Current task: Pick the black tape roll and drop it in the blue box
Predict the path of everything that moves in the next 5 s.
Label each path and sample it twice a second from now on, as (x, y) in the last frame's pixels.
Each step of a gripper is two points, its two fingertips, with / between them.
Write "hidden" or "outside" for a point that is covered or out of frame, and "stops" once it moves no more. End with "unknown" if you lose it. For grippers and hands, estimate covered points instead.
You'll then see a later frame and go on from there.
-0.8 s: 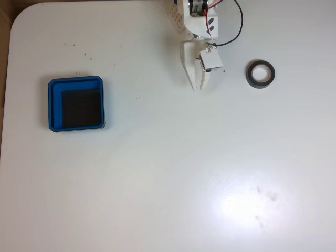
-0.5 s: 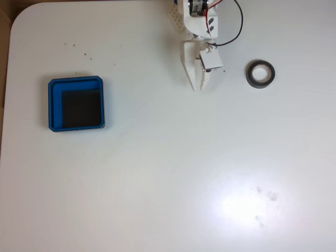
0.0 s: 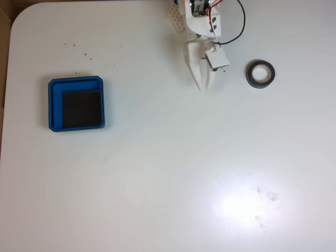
black tape roll: (260, 74) (260, 74) (260, 74) (260, 74) (260, 74) (260, 74) (260, 74) (260, 74) (260, 74) (256, 76) (208, 107)
white gripper: (201, 91)/(207, 89) (247, 65)/(251, 63) (265, 56)/(268, 53) (256, 57)/(259, 54) (258, 61)/(261, 57) (258, 64)/(260, 59) (260, 68)/(262, 60) (260, 70)/(262, 61) (259, 70)/(261, 62) (255, 70)/(258, 63) (214, 104)/(220, 101)

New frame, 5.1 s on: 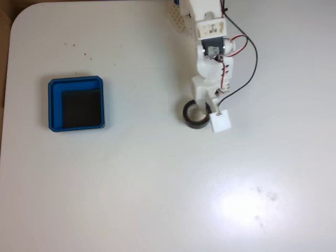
black tape roll: (197, 114) (136, 103) (90, 94) (75, 92) (77, 98) (80, 105) (81, 108) stops
white gripper: (204, 113)/(211, 110) (141, 99)/(147, 102) (95, 91)/(101, 98) (78, 93)/(85, 101) (77, 97)/(85, 105) (76, 101)/(85, 109) (97, 97)/(112, 104) (152, 94)/(168, 97) (181, 95)/(195, 95) (185, 94)/(198, 94) (188, 93)/(201, 93)

